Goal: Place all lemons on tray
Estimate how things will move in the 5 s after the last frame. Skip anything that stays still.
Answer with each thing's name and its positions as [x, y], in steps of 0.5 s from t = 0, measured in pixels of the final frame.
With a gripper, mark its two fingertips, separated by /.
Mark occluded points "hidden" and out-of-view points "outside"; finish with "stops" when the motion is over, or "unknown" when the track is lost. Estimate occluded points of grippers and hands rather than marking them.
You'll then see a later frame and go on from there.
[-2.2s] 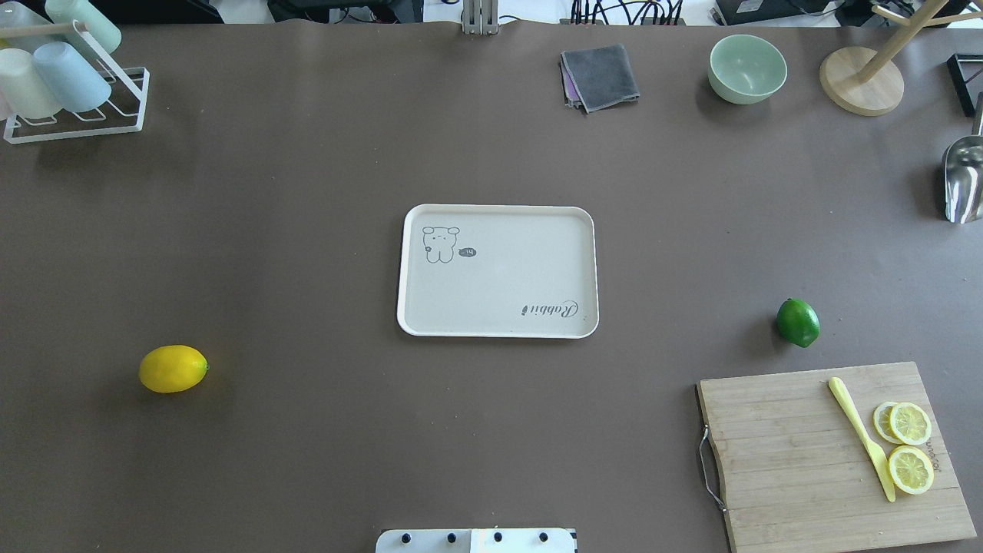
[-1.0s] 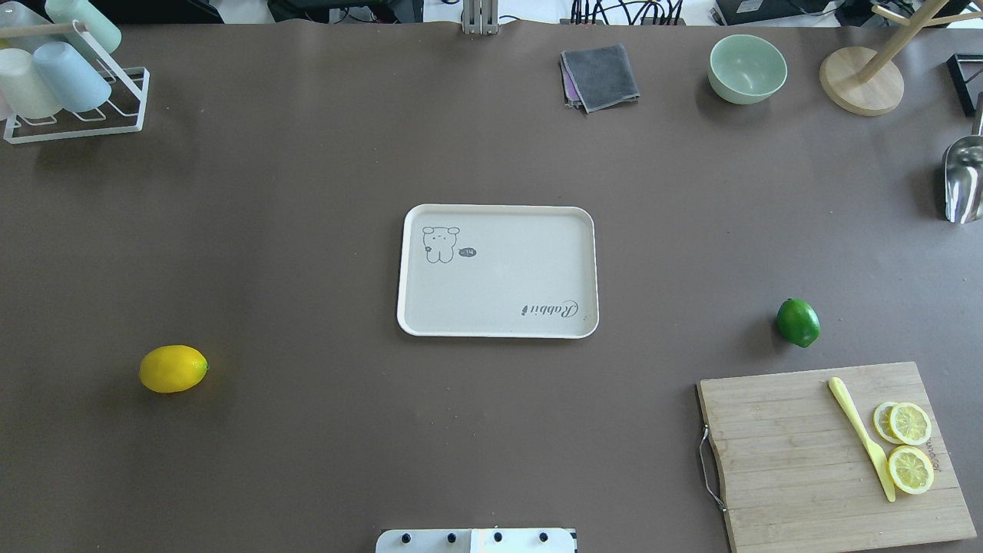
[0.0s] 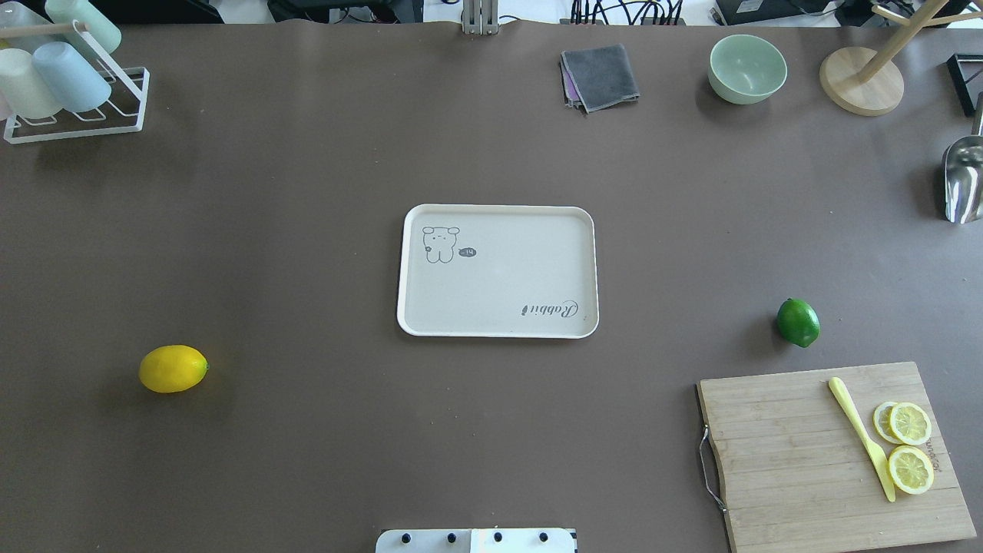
robot's left gripper: outside outside outside outside outside outside/[41, 181] [12, 179]/[63, 187] [15, 177]/[66, 185] [14, 178]/[65, 186] [15, 177]/[66, 186] [27, 175]/[77, 185]
robot's right gripper: outside outside outside [974, 226]/outside [860, 250]/[913, 240] [821, 281]/[873, 269] [784, 301]/[833, 286] [761, 309]/[808, 294] [759, 322]/[806, 308] [779, 338]/[825, 323] [786, 340]/[814, 332]

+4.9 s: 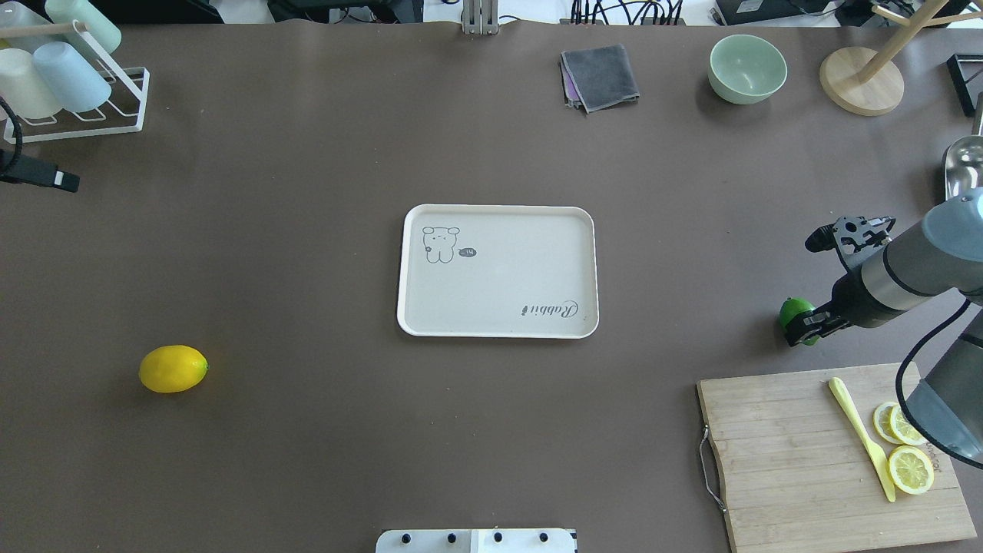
green lime: [797, 321] [780, 304] [762, 286] [745, 270] [726, 255] [708, 241] [688, 229] [667, 226] [663, 229] [651, 230] [637, 232]
robot's left gripper: [23, 176]/[74, 185] [39, 172]/[89, 181] [71, 180]/[119, 193] [118, 205]/[160, 230] [152, 243]/[183, 281] [171, 291]/[193, 336] [166, 305]/[182, 355] [175, 321]/[189, 371] [178, 329]/[191, 379] [176, 341]/[188, 389] [182, 360]/[192, 398]
robot's right gripper: [786, 341]/[818, 331] [775, 335]/[802, 327] [755, 310]/[782, 304] [730, 288]/[758, 284] [707, 265]/[737, 265] [689, 249]/[719, 252] [661, 237]/[692, 243] [644, 236]/[676, 242] [640, 238]/[672, 244] [632, 241]/[664, 248] [612, 242]/[645, 249]

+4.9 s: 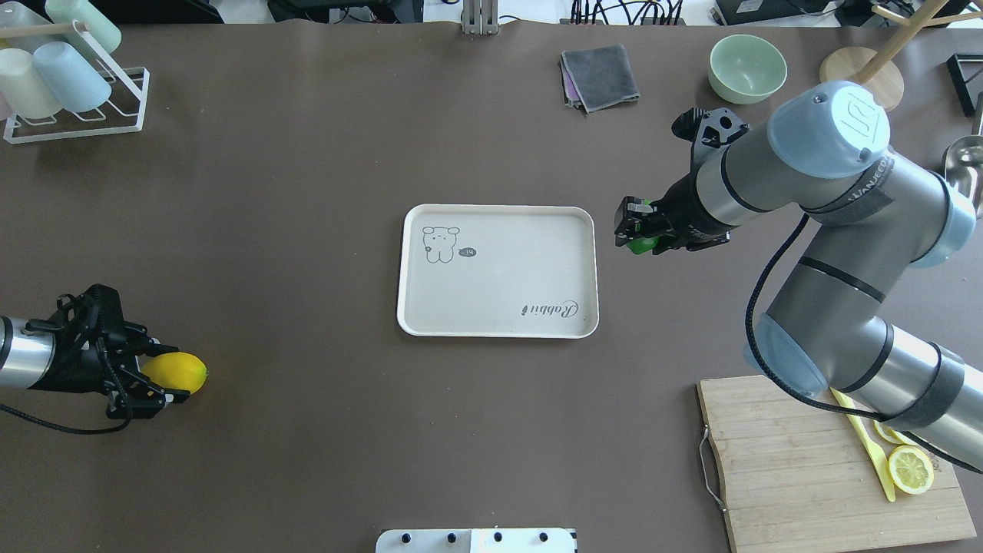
yellow lemon: [174, 373] [255, 322] [336, 275] [418, 277] [449, 282] [452, 282] [455, 272] stops
green lime: [642, 230] [610, 239] [579, 248] [567, 261] [556, 267] [547, 262] [535, 267] stops
robot's left gripper: [178, 357]/[188, 396] [241, 337]/[263, 362] [323, 267]/[361, 269] [410, 269]/[454, 269] [427, 279]/[471, 279] [427, 279]/[471, 279] [431, 270]/[474, 269] [420, 248]/[474, 252] [342, 176]/[398, 182] [122, 123]/[177, 142] outside
robot's right gripper: [617, 241]/[649, 248] [580, 251]/[613, 257] [560, 263]/[592, 267] [548, 274]/[580, 278] [538, 284]/[569, 286] [530, 275]/[563, 278] [520, 254]/[575, 259] [527, 229]/[583, 234] [606, 202]/[662, 201] [684, 187]/[740, 187] [800, 184]/[855, 182]

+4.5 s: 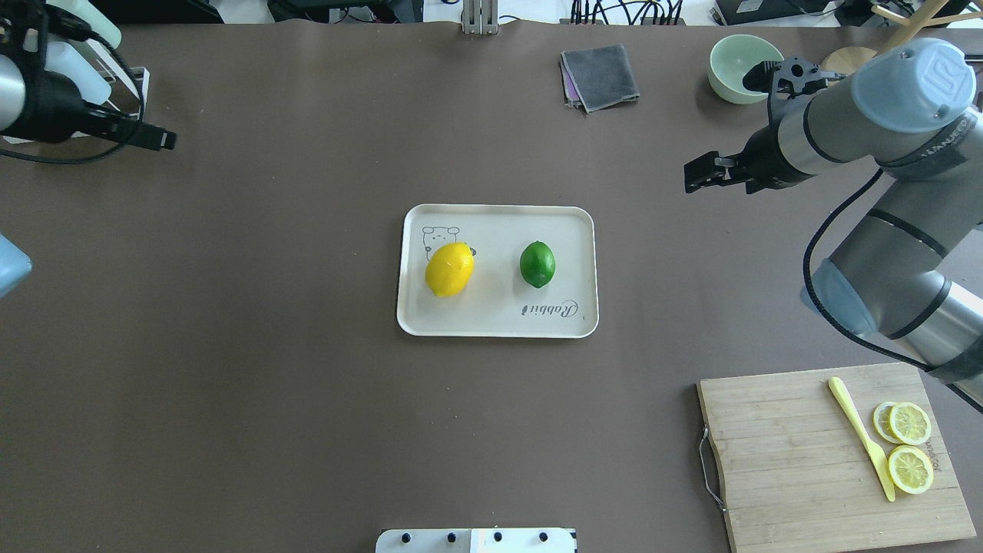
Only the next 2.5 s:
robot's left gripper: [116, 122]/[171, 142] outside outside outside outside outside
robot's right gripper: [686, 187]/[741, 187] [804, 185]/[858, 182] [969, 246]/outside outside outside outside

